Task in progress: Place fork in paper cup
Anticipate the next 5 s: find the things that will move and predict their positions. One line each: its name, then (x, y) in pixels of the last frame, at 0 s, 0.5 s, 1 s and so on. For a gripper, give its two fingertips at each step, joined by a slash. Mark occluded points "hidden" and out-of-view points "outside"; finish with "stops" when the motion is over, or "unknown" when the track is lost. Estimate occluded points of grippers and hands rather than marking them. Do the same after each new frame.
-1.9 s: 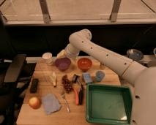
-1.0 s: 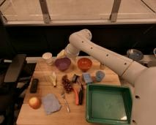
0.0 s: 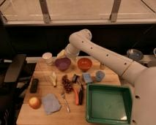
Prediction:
robot's right gripper: (74, 63)/(58, 60) (74, 63)/(58, 60) (73, 63)/(57, 62) (69, 71)/(52, 72) (72, 78)/(55, 81) (80, 83)/(64, 84) (81, 83)/(64, 84) (77, 85)/(60, 86) (75, 90)/(59, 86) (72, 93)/(56, 86) (72, 93)/(56, 87)

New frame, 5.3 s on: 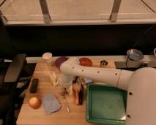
metal fork: (66, 102) (66, 102) (66, 102) (68, 104) (65, 105) (62, 103) (61, 91) (60, 72) (58, 58) (58, 57) (57, 54)
robot's right gripper: (69, 96)/(54, 90) (68, 98)/(53, 93) (69, 98)/(58, 92) (65, 97)/(62, 95) (64, 96)/(63, 96) (63, 94)/(63, 94) (62, 83)/(61, 83) (61, 67)/(60, 67) (59, 53)/(58, 52) (60, 53)/(59, 52) (58, 49)/(57, 48)

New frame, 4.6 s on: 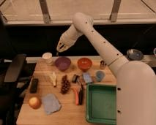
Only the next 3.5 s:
metal fork: (58, 57) (57, 53) (52, 50) (48, 46) (47, 48) (47, 50) (47, 53) (48, 56)
robot's right gripper: (60, 53)/(59, 52) (58, 48)/(57, 48) (56, 44)/(55, 43) (50, 40)/(49, 39) (47, 41)/(46, 41) (48, 46)/(48, 46) (50, 49)/(49, 49) (50, 52)/(49, 52)

